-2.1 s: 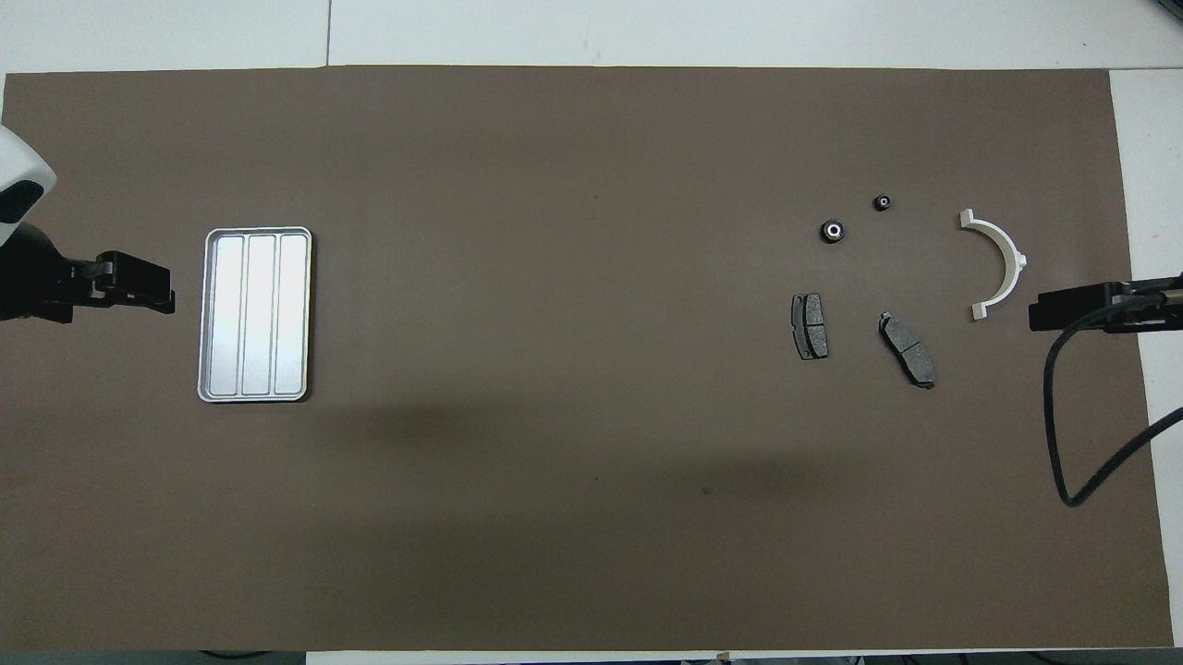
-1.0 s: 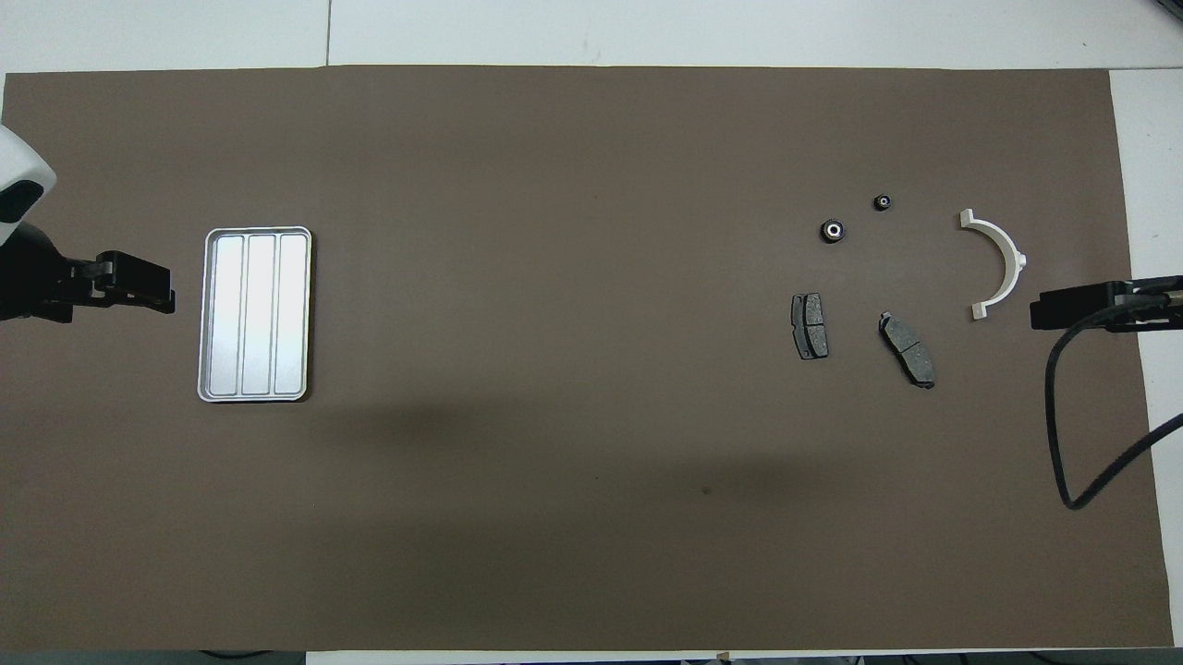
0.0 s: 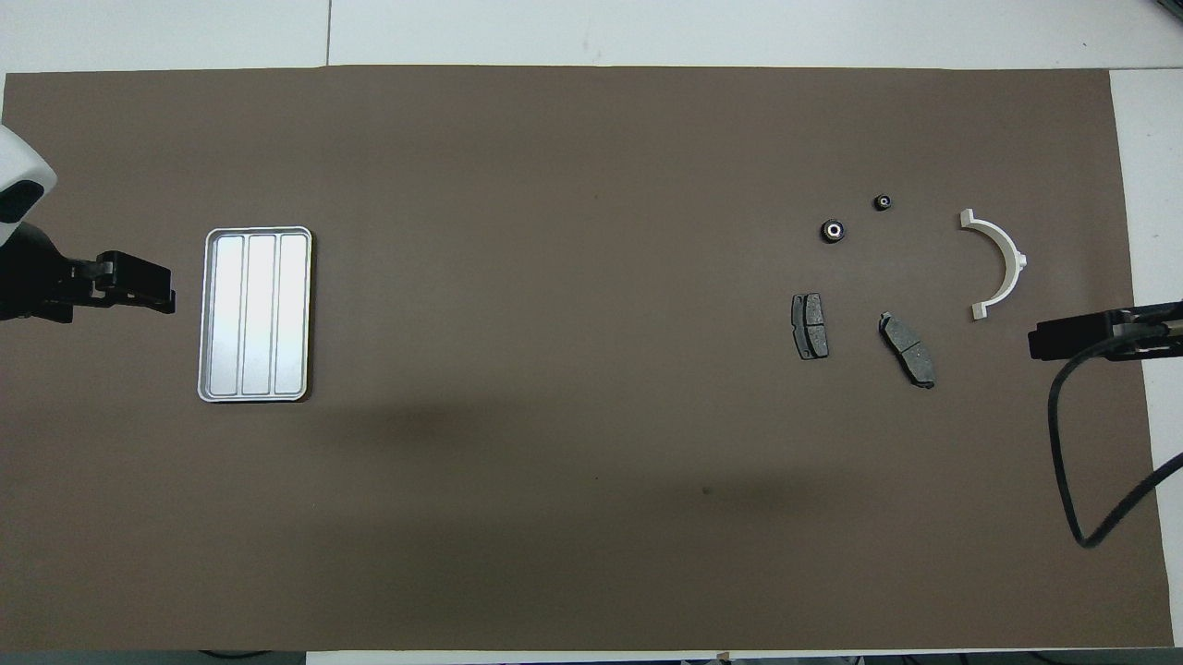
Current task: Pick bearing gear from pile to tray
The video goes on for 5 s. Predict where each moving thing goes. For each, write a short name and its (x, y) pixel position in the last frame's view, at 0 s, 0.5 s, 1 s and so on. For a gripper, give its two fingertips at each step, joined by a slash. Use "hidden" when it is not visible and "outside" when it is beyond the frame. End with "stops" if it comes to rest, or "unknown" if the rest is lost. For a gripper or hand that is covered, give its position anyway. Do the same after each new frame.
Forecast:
robot's right gripper: (1144, 339)/(1035, 345) (1009, 286)/(922, 293) (896, 253)/(828, 258) (871, 236)/(807, 236) (863, 236)/(802, 235) (859, 233)/(802, 231) (856, 233)/(811, 231) (843, 231)/(819, 230) (845, 233)/(822, 232) (865, 225)/(837, 226) (687, 303)/(657, 291)

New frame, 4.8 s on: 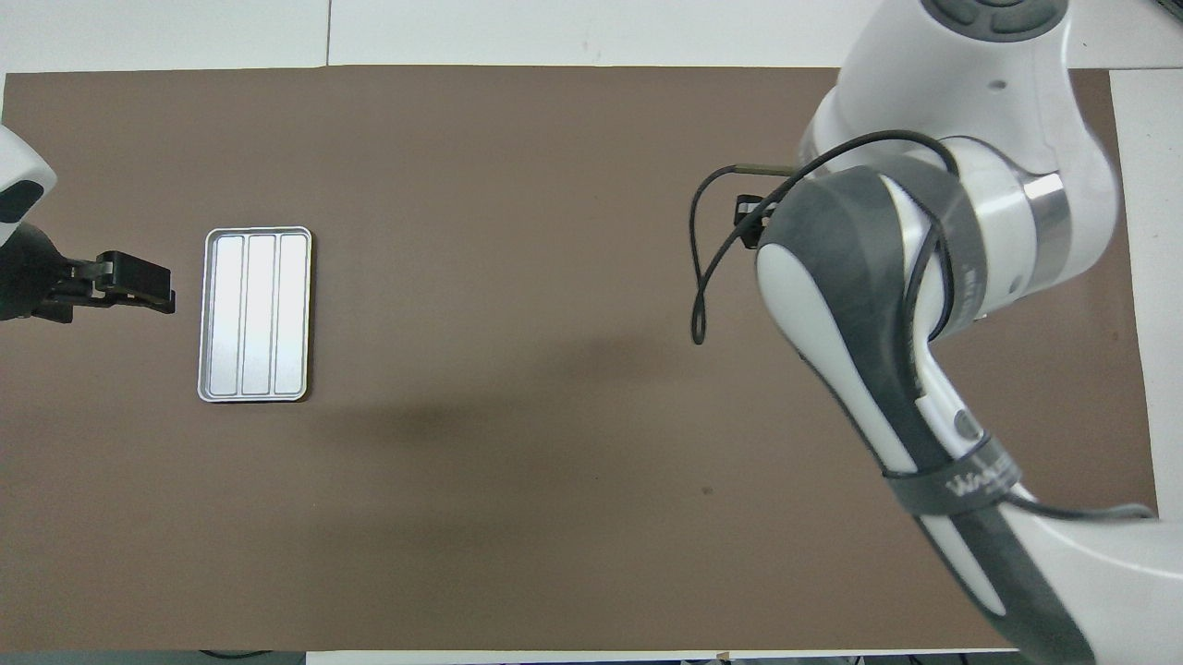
robot's left gripper: (162, 301)/(64, 310) (162, 301)/(64, 310) (162, 301)/(64, 310) (162, 301)/(64, 310) (162, 301)/(64, 310) (162, 301)/(64, 310) (162, 301)/(64, 310) (162, 303)/(64, 313) (231, 295)/(137, 311) (436, 295)/(366, 323) (530, 329)/(472, 358)
robot's right gripper: (796, 262)/(765, 257) (576, 354)/(548, 337) (513, 367)/(491, 351) (506, 354)/(486, 339) (511, 358)/(493, 344) (536, 366)/(501, 338) (649, 285)/(580, 252) (892, 189)/(811, 196) (945, 194)/(874, 203) (925, 201)/(860, 208) (911, 202)/(849, 209)

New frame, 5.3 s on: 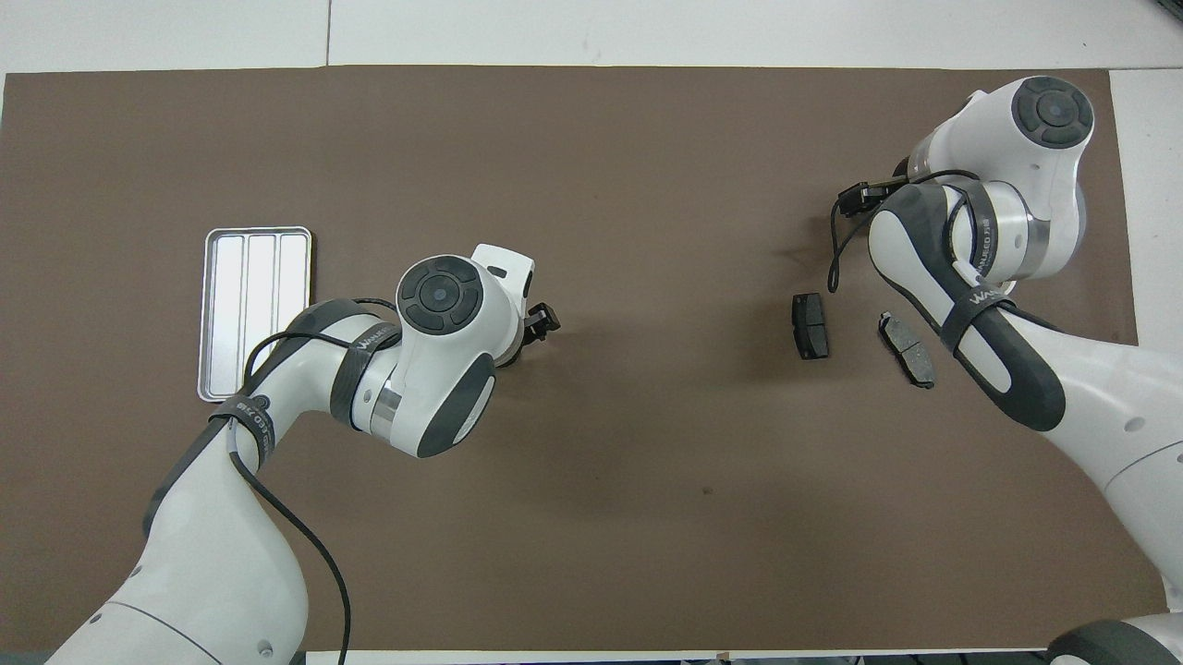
larger black bearing gear: (506, 355) (506, 355) (506, 355) (499, 352) (368, 314) (261, 329) (263, 349) (257, 355) stops
robot's left gripper: (533, 331)/(478, 359) (524, 332)/(483, 354) (523, 336)/(488, 354) (513, 341)/(492, 352) (379, 305)/(355, 313) (269, 320)/(246, 321) (274, 346)/(251, 345) (255, 346)/(232, 345) (261, 352)/(239, 351) (267, 344)/(207, 343) (286, 320)/(219, 329)
robot's right gripper: (909, 203)/(847, 210) (911, 204)/(851, 210) (904, 205)/(853, 208) (903, 205)/(855, 207) (899, 203)/(863, 204) (889, 201)/(873, 201) (889, 202)/(873, 203) (883, 218)/(864, 218) (690, 291)/(671, 281) (565, 335)/(551, 324) (543, 329)/(531, 318)

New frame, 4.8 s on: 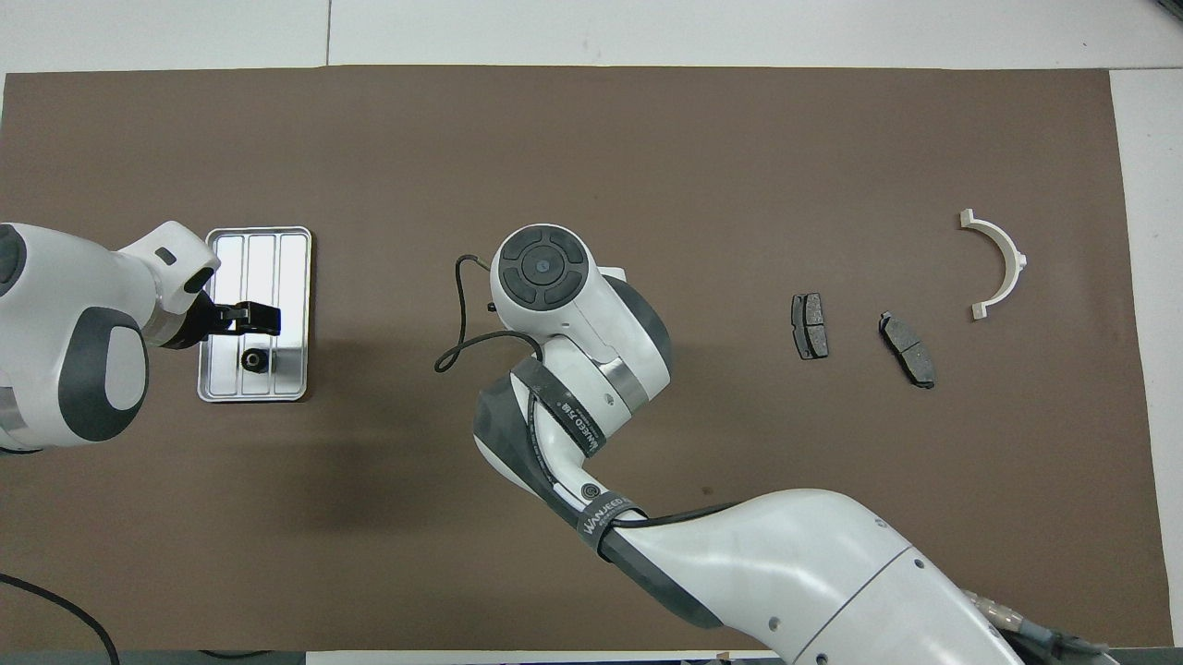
smaller black bearing gear: hidden hidden hidden (536, 329) (536, 329) hidden hidden hidden hidden hidden (287, 287)
robot's left gripper: (270, 324)/(203, 330) (298, 317)/(231, 329) (314, 310)/(248, 326) (444, 290)/(382, 315) (541, 301)/(496, 319) (553, 312)/(511, 330) (552, 325)/(516, 339) (549, 320)/(513, 335) (537, 321)/(521, 329) (475, 302)/(460, 308) (248, 289)/(231, 291)
robot's right gripper: (546, 334)/(534, 323) (543, 329)/(531, 318) (580, 327)/(539, 289) (724, 257)/(652, 226) (897, 200)/(814, 199) (966, 194)/(878, 194) (1008, 192)/(914, 192) (1078, 275)/(968, 286) (1112, 300)/(1003, 306) (1129, 299)/(1022, 300) (1123, 293)/(1016, 296)

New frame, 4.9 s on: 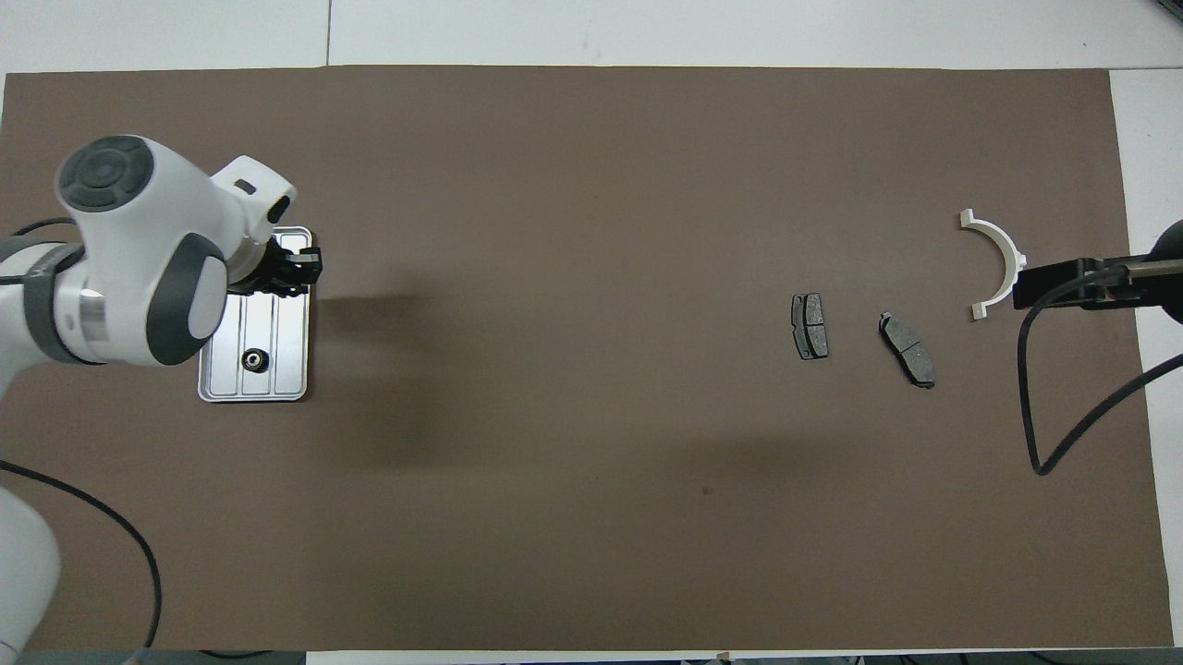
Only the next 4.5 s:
smaller black bearing gear: (294, 286) (270, 287) (253, 290) stops
robot's left gripper: (289, 284)/(272, 287) (249, 283)/(232, 285) (255, 287)/(239, 289) (261, 289)/(238, 292) (217, 289)/(139, 300) (188, 309)/(102, 321) (193, 301)/(105, 313) (166, 301)/(74, 315) (142, 298)/(43, 312) (147, 290)/(50, 303)
robot's right gripper: (1129, 294)/(1021, 296) (1108, 285)/(1003, 287) (1107, 285)/(1002, 287) (1108, 283)/(1003, 285) (1105, 299)/(1000, 301) stops

